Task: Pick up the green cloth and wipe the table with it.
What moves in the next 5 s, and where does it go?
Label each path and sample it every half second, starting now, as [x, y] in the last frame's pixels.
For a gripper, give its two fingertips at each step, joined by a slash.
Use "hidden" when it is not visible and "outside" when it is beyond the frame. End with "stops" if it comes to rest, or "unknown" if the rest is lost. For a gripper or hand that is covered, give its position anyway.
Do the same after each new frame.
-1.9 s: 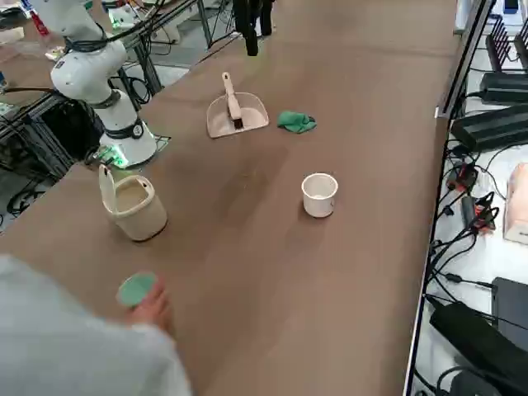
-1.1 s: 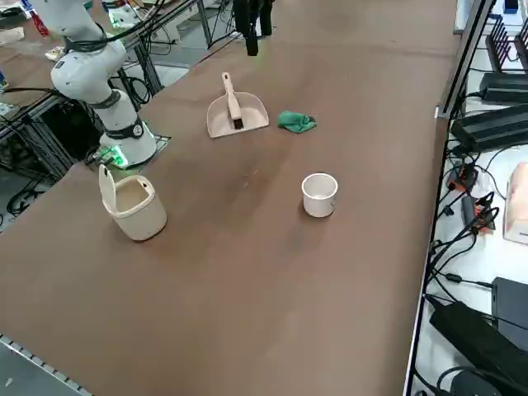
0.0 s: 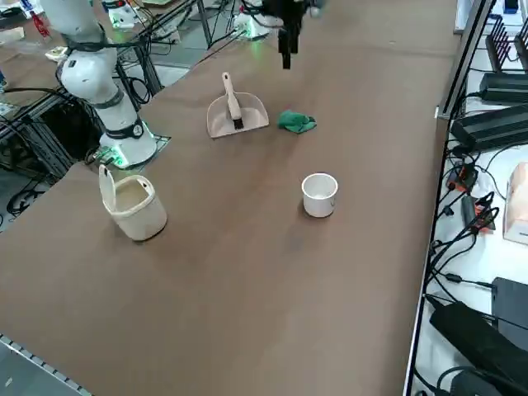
green cloth: [296, 122] [296, 122] [296, 122] [297, 122] [297, 122] [276, 129] [255, 137] [246, 161] [241, 190] [250, 180] [258, 170]
gripper: [286, 67]/[294, 52] [295, 98]/[300, 85] [296, 117]/[300, 104] [293, 124]/[297, 114] [294, 121]/[296, 119] [288, 108]/[289, 107] [256, 125]/[257, 123] [234, 167]/[235, 165] [239, 185]/[240, 184] [254, 173]/[255, 171] [272, 152]/[272, 150]

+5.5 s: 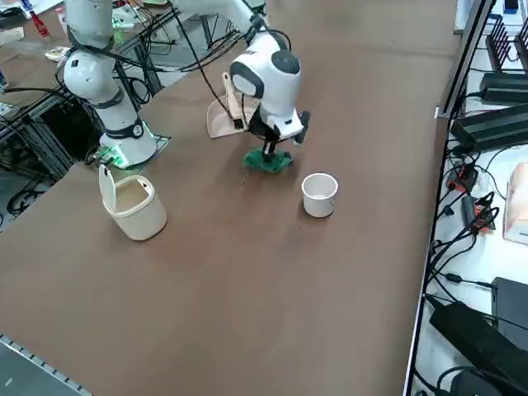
green cloth: [267, 161] [257, 171] [248, 181] [243, 185] [244, 185] [244, 184] [220, 216] [235, 202] [257, 174] [278, 149] [286, 139]
gripper: [266, 160]/[267, 159] [240, 195]/[240, 193] [231, 199]/[232, 196] [257, 164]/[258, 162] [267, 153]/[267, 151] [242, 185]/[243, 183] [221, 215]/[220, 213] [231, 204]/[231, 202] [262, 168]/[262, 167] [282, 144]/[283, 142] [298, 125]/[298, 124]

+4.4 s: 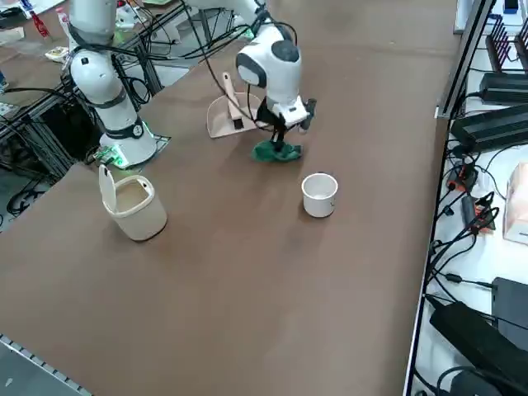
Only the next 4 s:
green cloth: [276, 151] [284, 141] [292, 132] [298, 125] stops
gripper: [277, 149]/[278, 148] [294, 129]/[295, 127] [299, 122]/[301, 118] [292, 120]/[300, 106] [299, 96]/[308, 80] [302, 88]/[313, 71] [300, 91]/[312, 74] [289, 87]/[301, 69] [264, 68]/[277, 48]

